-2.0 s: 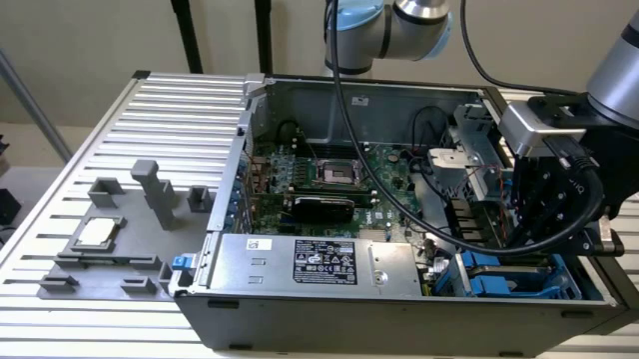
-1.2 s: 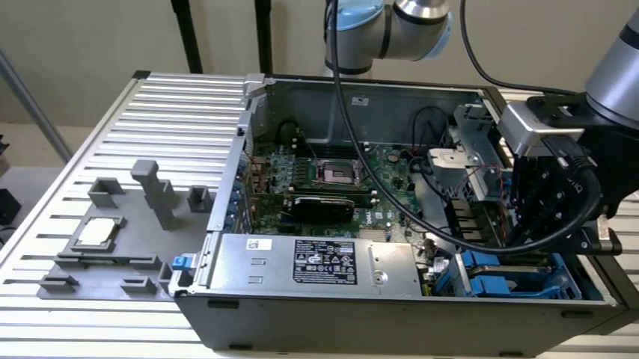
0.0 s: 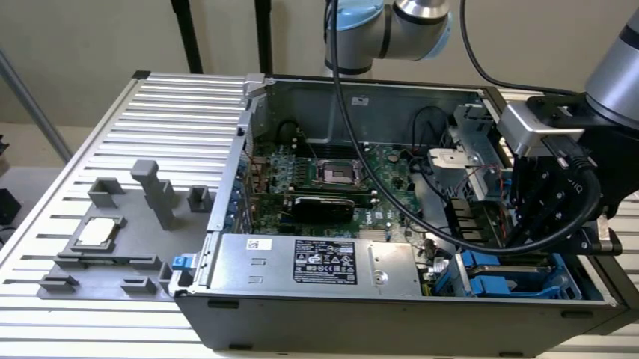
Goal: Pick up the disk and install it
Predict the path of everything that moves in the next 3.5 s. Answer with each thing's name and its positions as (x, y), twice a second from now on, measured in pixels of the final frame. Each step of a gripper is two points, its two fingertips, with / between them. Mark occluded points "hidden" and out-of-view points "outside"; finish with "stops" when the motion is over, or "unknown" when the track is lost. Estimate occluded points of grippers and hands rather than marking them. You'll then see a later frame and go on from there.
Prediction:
gripper: (515, 244)/(518, 249) (516, 245)/(519, 250) (515, 246)/(518, 251) (514, 248)/(516, 253) (513, 248)/(516, 253) (513, 244)/(519, 255) (510, 241)/(516, 252) (500, 240)/(506, 251)

